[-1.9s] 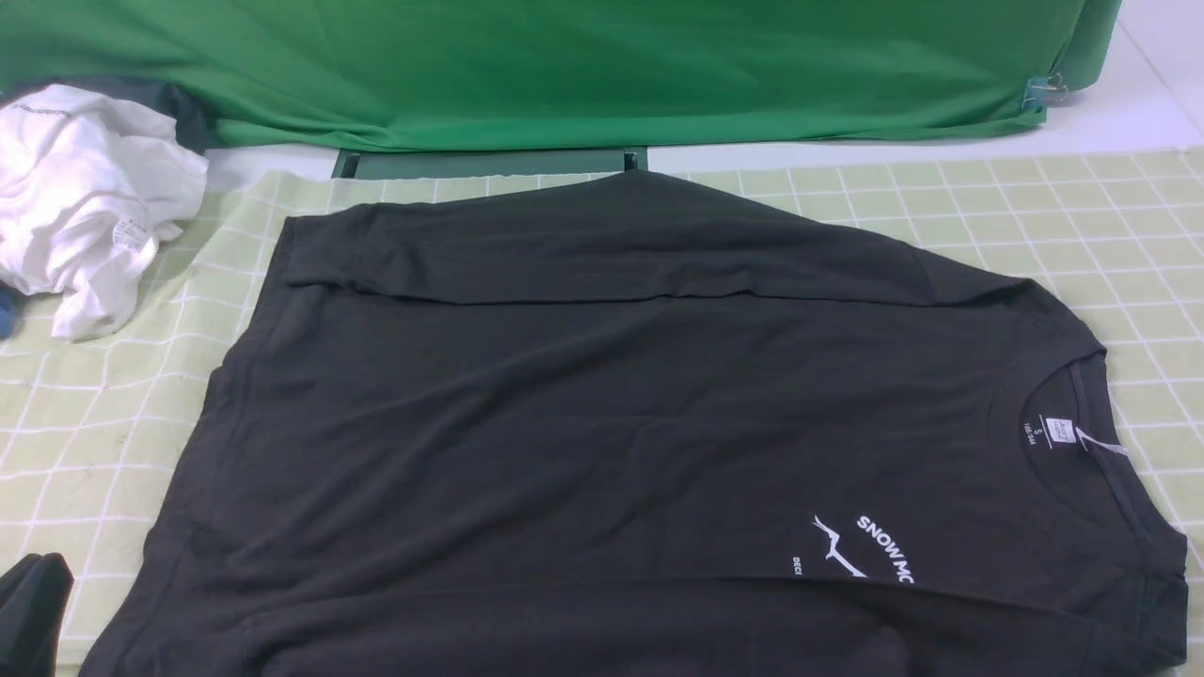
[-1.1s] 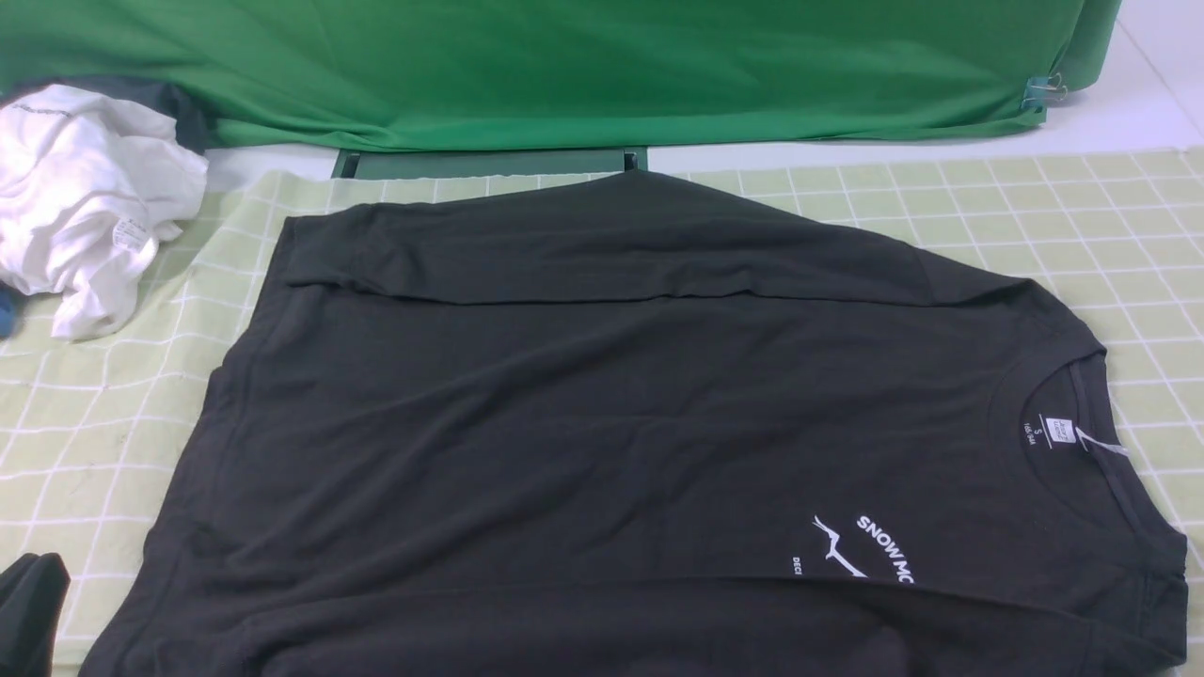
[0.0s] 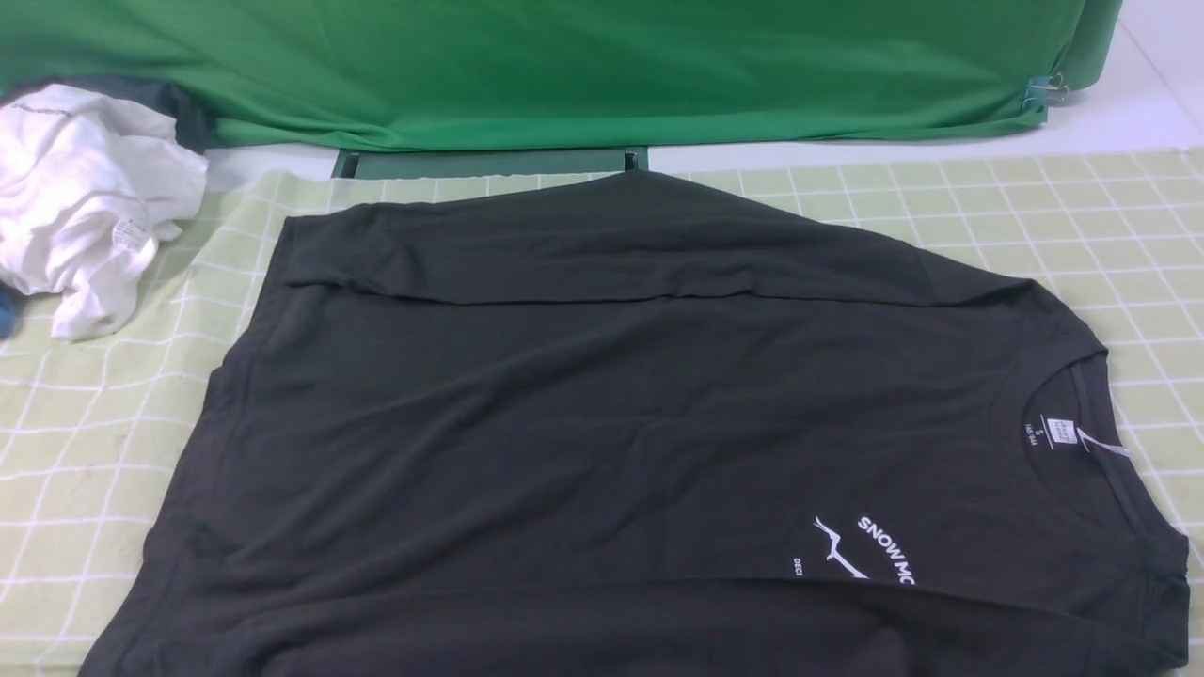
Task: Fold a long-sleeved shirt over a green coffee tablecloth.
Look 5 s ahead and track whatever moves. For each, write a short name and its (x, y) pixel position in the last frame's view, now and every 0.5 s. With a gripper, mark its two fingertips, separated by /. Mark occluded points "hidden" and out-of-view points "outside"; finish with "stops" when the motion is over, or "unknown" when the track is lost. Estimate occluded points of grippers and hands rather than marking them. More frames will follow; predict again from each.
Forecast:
robot's left gripper: outside (120, 508)/(123, 507) (170, 665)/(171, 665) (121, 646)/(196, 643) (159, 666)/(218, 665) (187, 672)/(190, 672) (166, 525)/(169, 525) (170, 316)/(172, 316) (205, 332)/(222, 334) (213, 227)/(270, 224) (270, 255)/(319, 253)

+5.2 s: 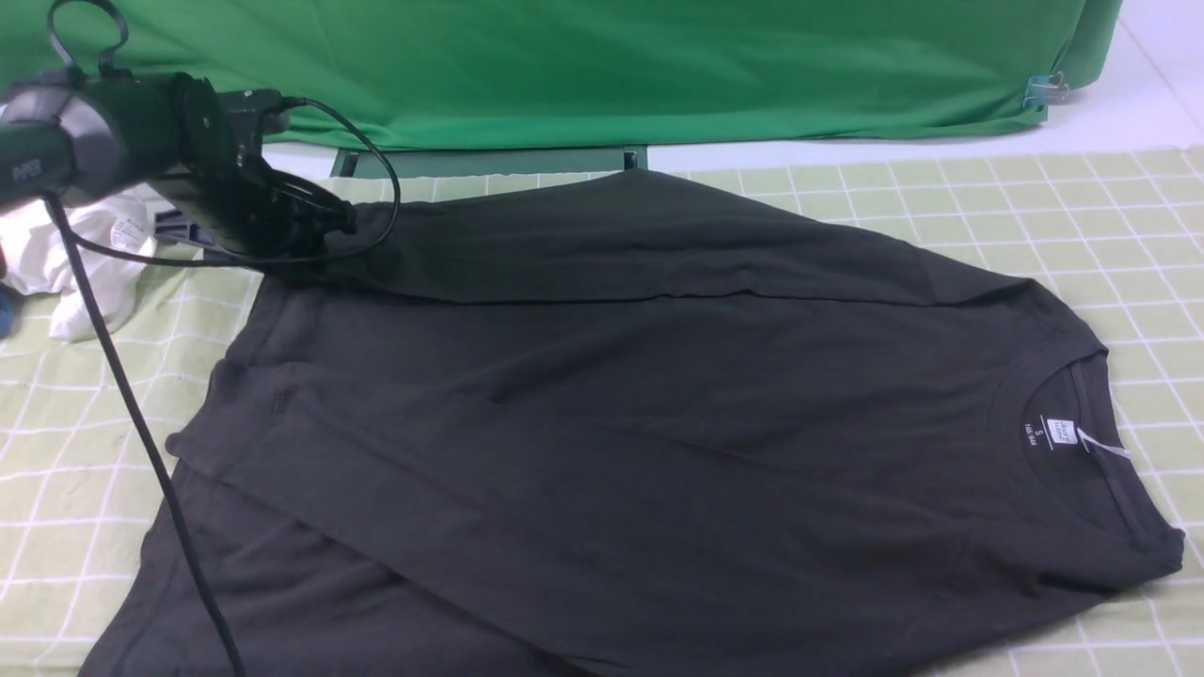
robot's left gripper: (278, 263)/(323, 260) (304, 268)/(307, 268) (285, 271)/(309, 271) (298, 272)/(326, 272) (280, 253)/(294, 255) (264, 252)/(314, 259) (288, 268)/(311, 271) (283, 268)/(320, 273) (289, 247)/(293, 248) (268, 220)/(273, 219) (220, 410)/(226, 409)

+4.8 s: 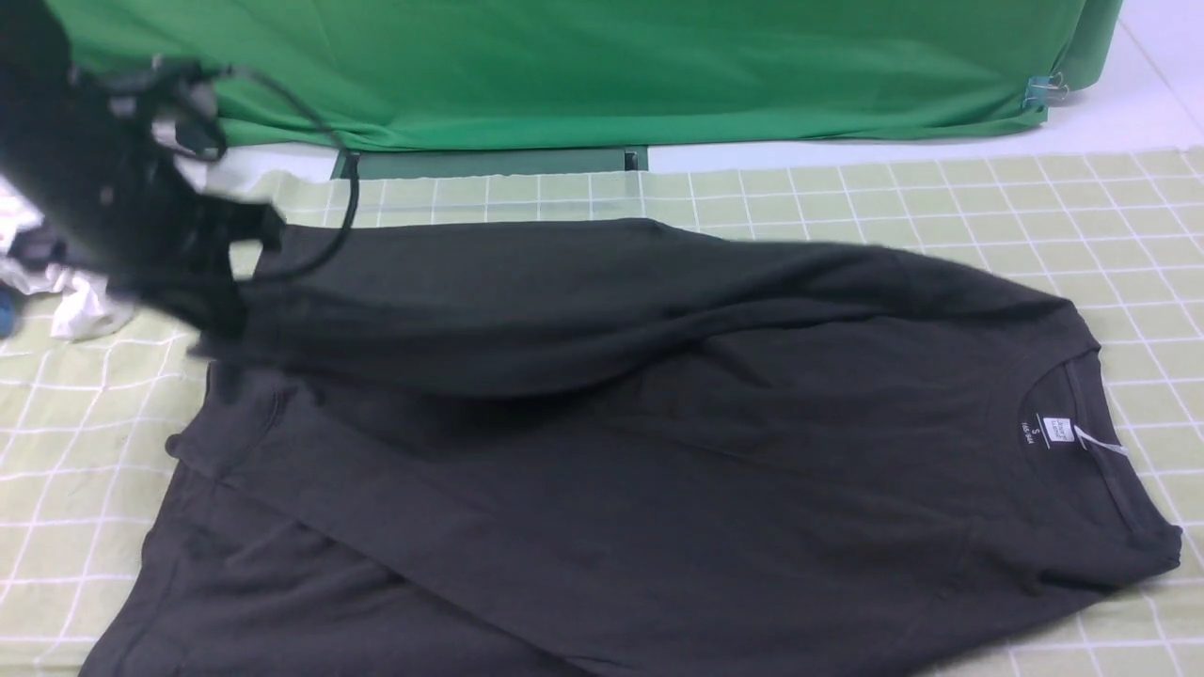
robot's left gripper: (226, 328)/(231, 327) (220, 507)/(240, 503) outside outside outside outside outside outside (102, 646)/(104, 646) (144, 379)/(146, 379) (289, 675)/(293, 675)
robot's right gripper: outside outside outside outside outside (897, 581)/(914, 548) outside/(828, 646) outside (855, 663)/(856, 656) (886, 462)/(888, 457) (874, 480)/(876, 475)

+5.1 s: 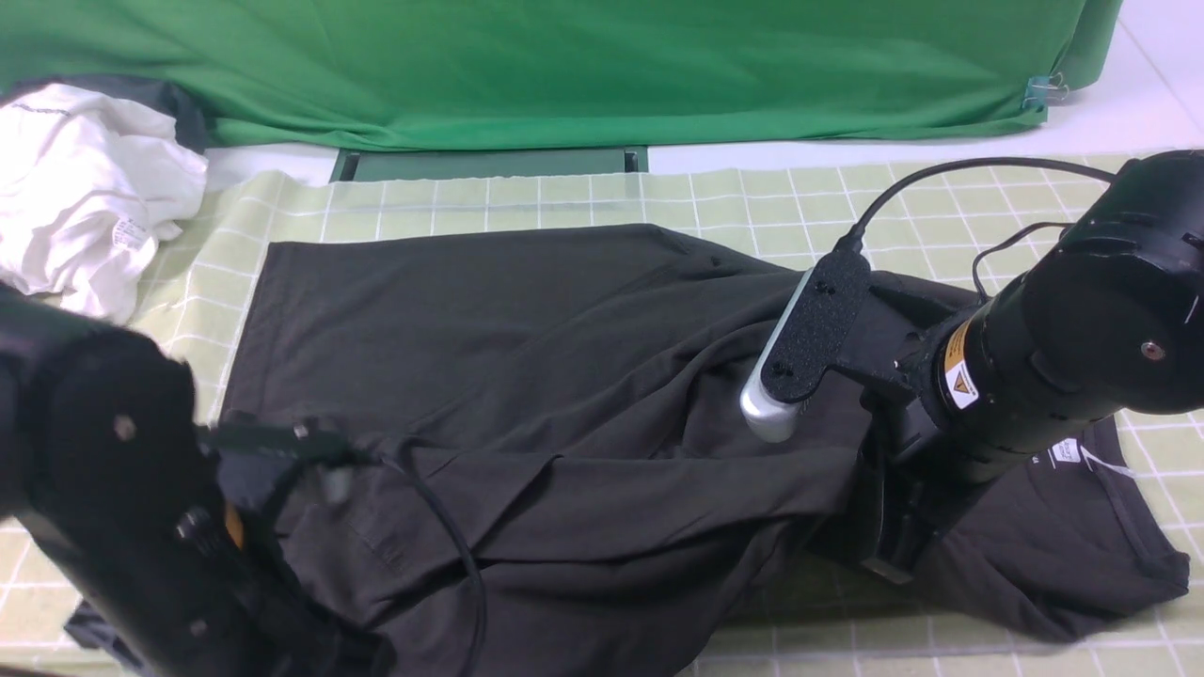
black long-sleeved shirt: (636, 457) (634, 455) (633, 453) (635, 424) (637, 370) (632, 341) stops
robot's left gripper: outside outside outside (193, 516)/(196, 517) (214, 255)/(217, 255) (269, 226)/(271, 226) (266, 247)/(278, 245) (264, 184)/(310, 177) (555, 297)/(556, 298) (477, 195)/(478, 195) (444, 158)/(446, 159)
robot's right gripper: (873, 481)/(875, 476) (871, 483)/(873, 478) (871, 486)/(873, 481) (854, 435)/(857, 430) (792, 291)/(794, 287) (741, 234)/(744, 231) (714, 217)/(732, 192) (795, 164)/(806, 150) (868, 139)/(868, 139) (898, 188)/(898, 188) (1083, 232)/(1088, 230)

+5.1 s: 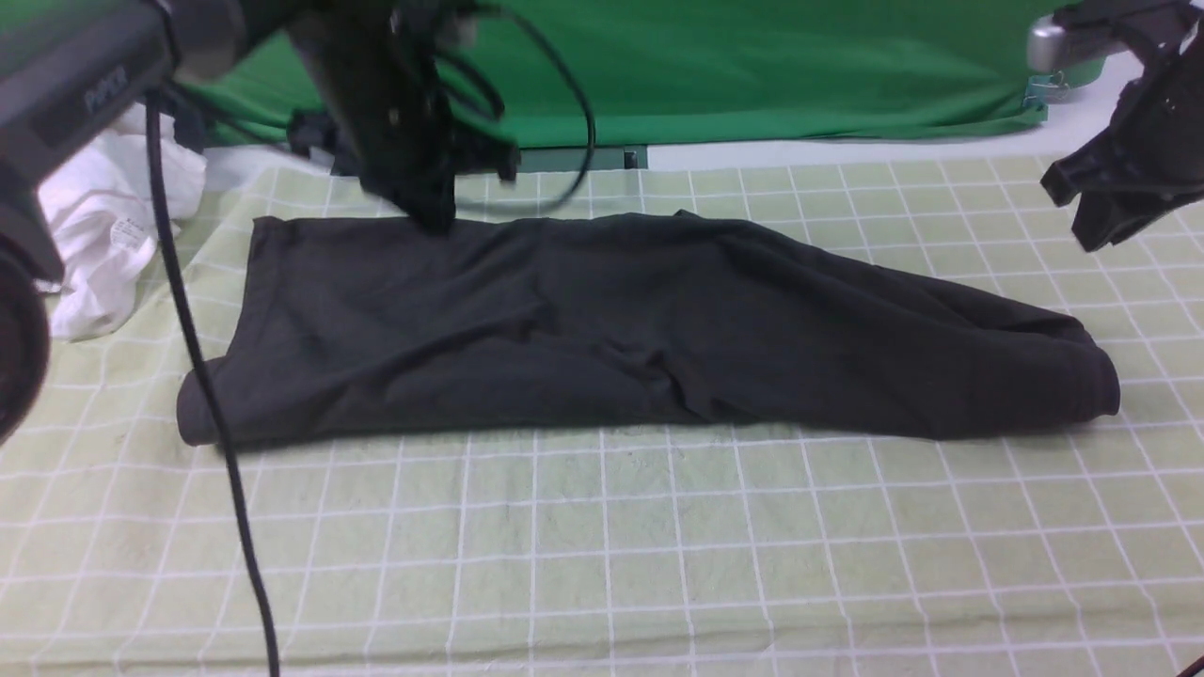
black long-sleeved shirt: (630, 333) (630, 333) (632, 331) (634, 335) (634, 337) (634, 337) (632, 339) (629, 342) (626, 346) (625, 348) (652, 349)
robot's left gripper: (440, 215)/(442, 216) (423, 388)/(424, 388) (423, 386)/(424, 386) (421, 387)/(423, 388) (297, 303)/(299, 303) (225, 345)/(271, 345) (191, 409)/(285, 413) (226, 432)/(230, 432) (201, 427)/(222, 429) (131, 365)/(223, 367) (129, 276)/(132, 275)
robot's right gripper: (1078, 237)/(1098, 231) (1007, 356)/(1053, 347) (1039, 311)/(1044, 310) (1052, 317)/(1063, 314) (1121, 244)/(1164, 232) (1116, 277)/(1117, 277) (1110, 298)/(1118, 296) (1109, 298)/(1119, 296) (1080, 287)/(1139, 275) (1048, 333)/(1133, 322) (1035, 373)/(1081, 369)

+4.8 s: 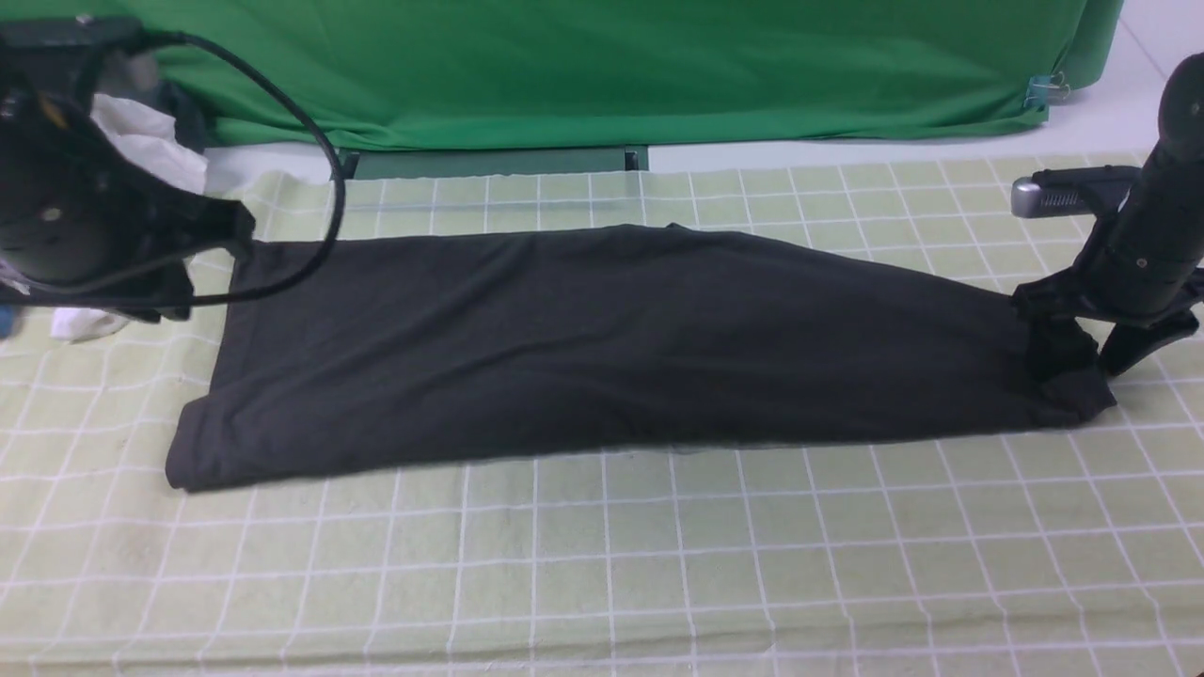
black long-sleeved shirt: (625, 348) (694, 351) (730, 353) (637, 348) (575, 349) (559, 351) stops
robot's left gripper: (158, 303)/(178, 302) (72, 263)/(75, 263) (3, 258)/(6, 258) (46, 245)/(49, 245) (64, 237)/(66, 237) (66, 236)/(68, 236) (77, 254)/(80, 254) (87, 282)/(90, 282) (132, 229)/(135, 229) (86, 240)/(89, 240) (28, 410)/(31, 410)
robot's right gripper: (1037, 371)/(1104, 365) (1070, 371)/(1076, 370) outside (795, 196)/(802, 197) (456, 262)/(463, 263) (358, 309)/(407, 318) (513, 190)/(522, 189) outside (1118, 33)/(1118, 33) outside outside

